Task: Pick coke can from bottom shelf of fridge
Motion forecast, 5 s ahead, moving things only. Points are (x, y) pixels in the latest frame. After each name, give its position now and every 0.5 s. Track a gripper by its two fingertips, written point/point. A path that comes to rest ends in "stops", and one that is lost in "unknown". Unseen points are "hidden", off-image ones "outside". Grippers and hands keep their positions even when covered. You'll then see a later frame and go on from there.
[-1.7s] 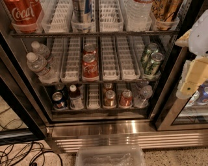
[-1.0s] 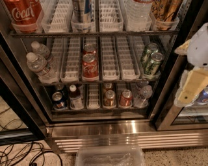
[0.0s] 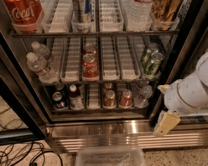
robot gripper with yellow fingers: (157, 135)/(158, 87) (156, 136)/(157, 89) (151, 140)/(155, 94) (145, 145)/(151, 102) (141, 147)/(149, 107) (138, 147)/(148, 109) (136, 146)/(147, 109) (133, 144)/(146, 108) (127, 141)/(145, 108) (122, 138)/(143, 107) (119, 135)/(143, 106)

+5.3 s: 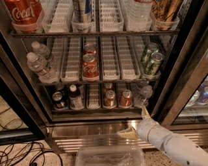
robot gripper with yellow fingers: (118, 133)/(143, 105) (113, 128)/(142, 104) (109, 124)/(140, 104) (109, 122)/(141, 104) (109, 120)/(141, 101) (112, 113)/(140, 98) (116, 108)/(137, 97) (119, 106)/(135, 98) (119, 106)/(135, 98) (120, 106)/(135, 98) (121, 106)/(136, 99)

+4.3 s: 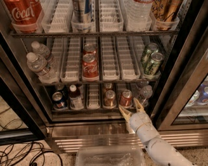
robot gripper with yellow fingers: (119, 106)/(134, 98) (120, 106)/(136, 99) (122, 107)/(137, 99) (122, 106)/(138, 99) (120, 104)/(136, 97) (119, 101)/(135, 96) stops

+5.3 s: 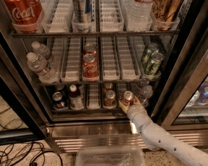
red coke can: (127, 99) (128, 99) (128, 99) (128, 99) (128, 99) (127, 96) (126, 95) (127, 97) (127, 101) (121, 109) (116, 114)
robot gripper with yellow fingers: (119, 101)/(134, 95) (119, 101)/(134, 95) (120, 100)/(134, 95) (120, 100)/(135, 95) (120, 100)/(135, 95) (118, 98)/(133, 92) (117, 98)/(133, 91) (118, 100)/(134, 92) (119, 107)/(134, 97) (114, 116)/(126, 103) (110, 122)/(120, 107)

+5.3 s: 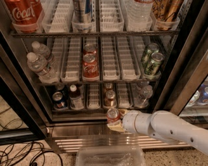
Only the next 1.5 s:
red coke can: (113, 117) (110, 118) (103, 121) (97, 124)
robot gripper with yellow fingers: (108, 125)/(117, 110) (105, 127)/(114, 111) (98, 131)/(106, 113) (91, 135)/(99, 115)

